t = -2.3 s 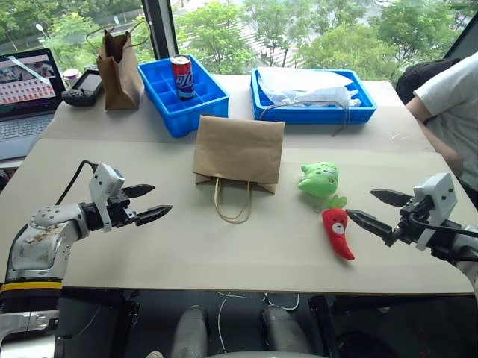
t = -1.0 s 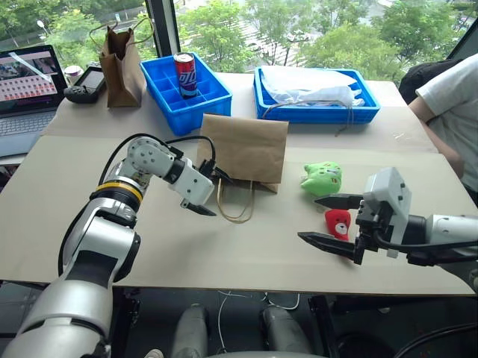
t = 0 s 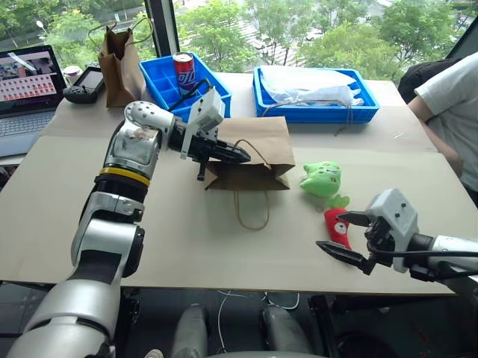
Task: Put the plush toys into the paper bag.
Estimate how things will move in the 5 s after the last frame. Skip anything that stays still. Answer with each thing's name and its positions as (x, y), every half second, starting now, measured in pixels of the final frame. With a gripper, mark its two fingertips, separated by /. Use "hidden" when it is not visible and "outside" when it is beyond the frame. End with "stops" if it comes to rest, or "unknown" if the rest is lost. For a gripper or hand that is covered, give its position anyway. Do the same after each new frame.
brown paper bag: (249, 155) (251, 174) (252, 176) (247, 173) (245, 172) (249, 160) (252, 157) (246, 154) (248, 159) stops
red chili plush toy: (339, 228) (339, 228) (339, 228) (339, 228) (339, 228) (339, 228) (337, 227) (320, 210) (253, 183) (240, 181) (240, 183)
left gripper: (250, 160)/(250, 157) (266, 174)/(266, 171) (271, 173)/(271, 170) (254, 148)/(253, 145) (243, 131)/(242, 128) (252, 138)/(250, 135) (255, 139)/(252, 136) (250, 136)/(249, 133) (269, 136)/(267, 133) (263, 139)/(261, 136) (263, 138)/(261, 135)
right gripper: (316, 242)/(337, 216) (292, 230)/(308, 214) (260, 206)/(267, 200) (255, 202)/(260, 198) (257, 205)/(262, 202) (315, 193)/(331, 183) (317, 242)/(341, 223) (318, 220)/(325, 215) (253, 191)/(259, 185) (235, 193)/(242, 182) (270, 188)/(280, 177)

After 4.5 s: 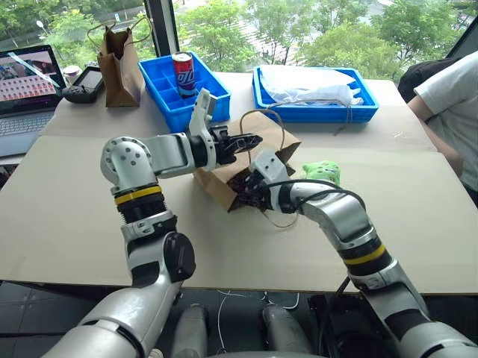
green plush toy: (321, 179) (319, 179) (317, 178) (314, 177) (270, 175) (251, 171) (250, 169) (246, 169) (244, 169) (243, 168) hidden
left gripper: (263, 139)/(261, 136) (263, 138)/(261, 135) (263, 136)/(261, 133) (263, 134)/(260, 131) (268, 135)/(266, 132) (272, 133)/(270, 130) (274, 132)/(272, 129) (275, 131)/(273, 128) (273, 129)/(271, 126) (267, 122)/(265, 119) (256, 109)/(254, 106)
right gripper: (235, 193)/(242, 182) (270, 188)/(280, 177) (306, 184)/(318, 172) (316, 178)/(325, 172) (274, 176)/(282, 170) (254, 171)/(262, 166) (247, 169)/(263, 161) (246, 181)/(270, 170) (262, 211)/(286, 199) (271, 208)/(292, 198) (270, 169)/(283, 162)

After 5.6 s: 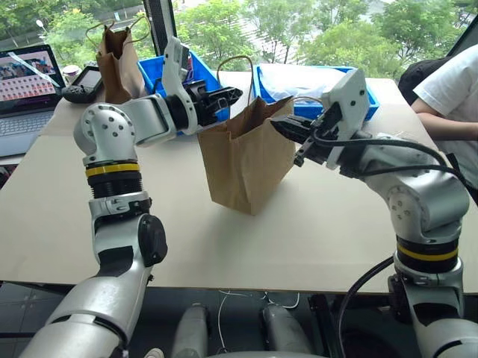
brown paper bag: (248, 157) (249, 170) (255, 181) (256, 181) (259, 182) (262, 183) (269, 184) (270, 188) (261, 205) (255, 199) (255, 198)
left gripper: (243, 93)/(240, 90) (240, 95)/(238, 92) (240, 88)/(239, 85) (228, 128)/(222, 115) (232, 187)/(221, 161) (246, 212)/(231, 184) (250, 195)/(241, 183) (238, 180)/(236, 178) (222, 183)/(221, 180) (201, 194)/(204, 166) (167, 200)/(149, 181)
right gripper: (270, 122)/(273, 119) (272, 138)/(282, 126) (285, 148)/(303, 125) (283, 152)/(297, 131) (266, 173)/(272, 165) (255, 186)/(257, 183) (253, 189)/(256, 186) (295, 203)/(298, 201) (356, 233)/(358, 230) (354, 225)/(357, 223) (363, 198)/(366, 196)

